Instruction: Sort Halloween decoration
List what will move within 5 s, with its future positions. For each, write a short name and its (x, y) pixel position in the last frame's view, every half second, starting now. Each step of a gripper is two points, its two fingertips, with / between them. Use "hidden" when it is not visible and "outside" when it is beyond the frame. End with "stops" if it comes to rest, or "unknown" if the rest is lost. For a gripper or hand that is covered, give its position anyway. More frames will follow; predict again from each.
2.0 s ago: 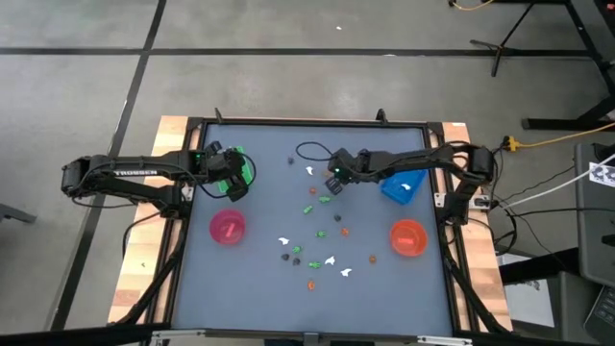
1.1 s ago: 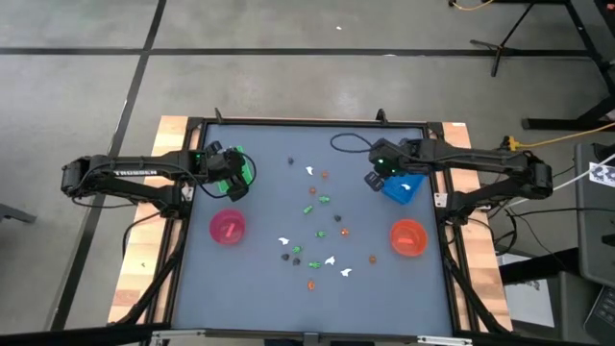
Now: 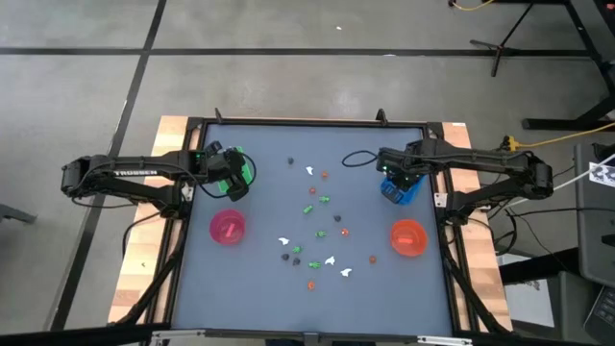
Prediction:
robot's left gripper: (238, 164)/(244, 173) (238, 164)/(244, 173) (238, 164)/(244, 173) (238, 164)/(244, 173) (238, 164)/(244, 173) (245, 164)/(250, 173) (265, 175)/(267, 185) (279, 183)/(280, 194) (301, 197)/(302, 208) (305, 197)/(307, 207) (306, 201)/(309, 210)

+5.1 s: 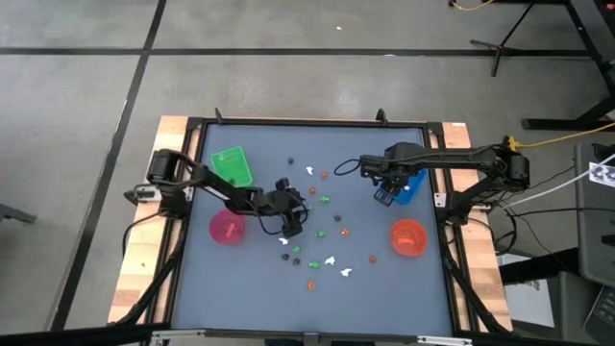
green monster toy: (307, 210) (307, 210) (307, 210) hidden (307, 207) (307, 207) (307, 203) (285, 209) hidden hidden hidden
robot's left gripper: (306, 201)/(309, 211) (308, 202)/(311, 212) (305, 202)/(308, 211) (304, 203)/(306, 211) (304, 206)/(306, 209) (305, 206)/(305, 208) (307, 202)/(307, 204) (284, 209)/(284, 211) (234, 229)/(234, 231) (226, 227)/(227, 232) (227, 224)/(229, 232)

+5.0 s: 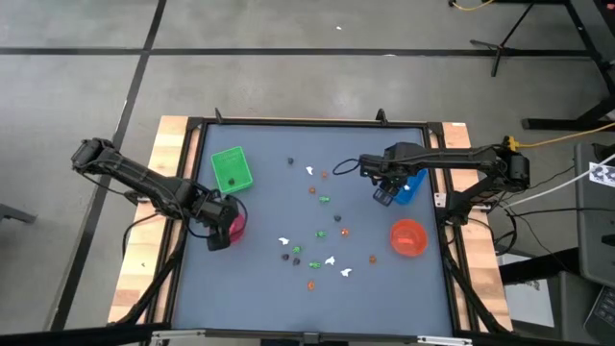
robot's left gripper: (227, 224)/(229, 232) (231, 220)/(233, 228) (234, 220)/(235, 228) (235, 220)/(237, 228) (238, 221)/(240, 229) (239, 220)/(241, 228) (239, 220)/(241, 228) (239, 220)/(241, 228) (240, 219)/(242, 227) (249, 214)/(251, 222) (255, 211)/(257, 219)
robot's right gripper: (392, 187)/(397, 180) (360, 169)/(364, 161) (329, 172)/(331, 163) (323, 176)/(324, 168) (322, 176)/(324, 168) (322, 179)/(324, 171) (323, 180)/(325, 173) (324, 179)/(325, 174) (331, 179)/(332, 174) (346, 199)/(347, 195) (371, 236)/(371, 232)

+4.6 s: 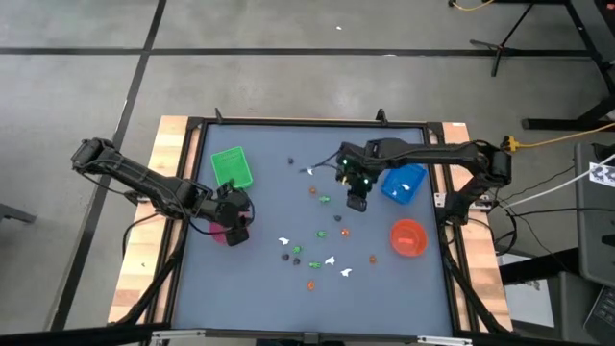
robot's left gripper: (251, 213)/(254, 220) (255, 211)/(257, 219) (256, 211)/(258, 219) (256, 211)/(258, 219) (256, 211)/(258, 219) (259, 211)/(260, 220) (268, 214)/(269, 223) (294, 233)/(294, 242) (300, 244)/(300, 253) stops
robot's right gripper: (349, 206)/(350, 202) (375, 243)/(376, 238) (395, 243)/(396, 237) (404, 231)/(405, 225) (406, 231)/(408, 226) (402, 234)/(404, 226) (400, 235)/(403, 222) (400, 235)/(402, 223) (395, 239)/(398, 227) stops

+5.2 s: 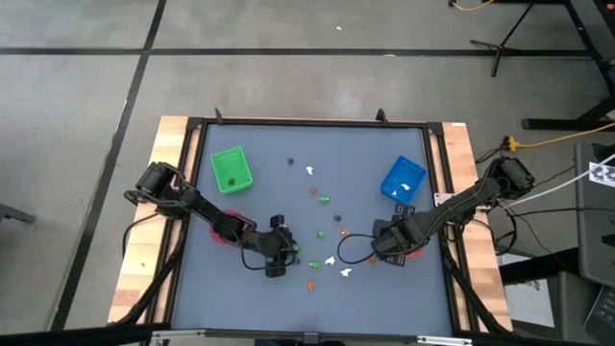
robot's left gripper: (298, 244)/(298, 252) (298, 246)/(298, 250) (298, 247)/(298, 249) (298, 244)/(298, 246) (283, 233)/(283, 236) (251, 223)/(252, 226) (225, 224)/(226, 226) (224, 222)/(226, 227) (224, 219)/(227, 227) (233, 220)/(237, 228) (257, 219)/(259, 228)
robot's right gripper: (392, 241)/(395, 228) (393, 242)/(396, 230) (399, 243)/(402, 231) (388, 233)/(391, 220) (381, 229)/(384, 216) (370, 235)/(371, 222) (363, 239)/(364, 225) stops

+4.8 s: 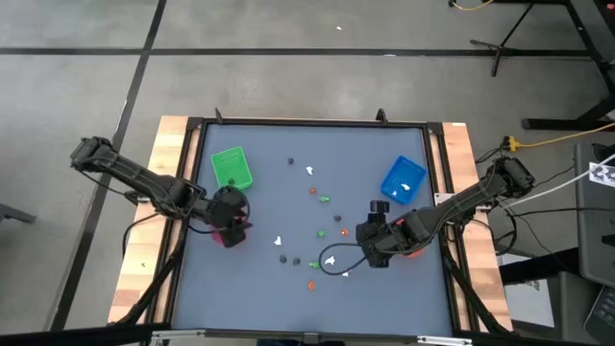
small black toy: (283, 259) (283, 259) (283, 259) (283, 259) (283, 259) (283, 259) (283, 259) (283, 259) (283, 259) (282, 254) (277, 233)
robot's left gripper: (249, 217)/(252, 226) (270, 225)/(270, 235) (280, 247)/(278, 257) (283, 257)/(281, 267) (285, 255)/(283, 265) (286, 254)/(284, 264) (287, 252)/(285, 263) (288, 255)/(286, 265) (287, 257)/(286, 264) (287, 257)/(286, 262) (287, 246)/(286, 251)

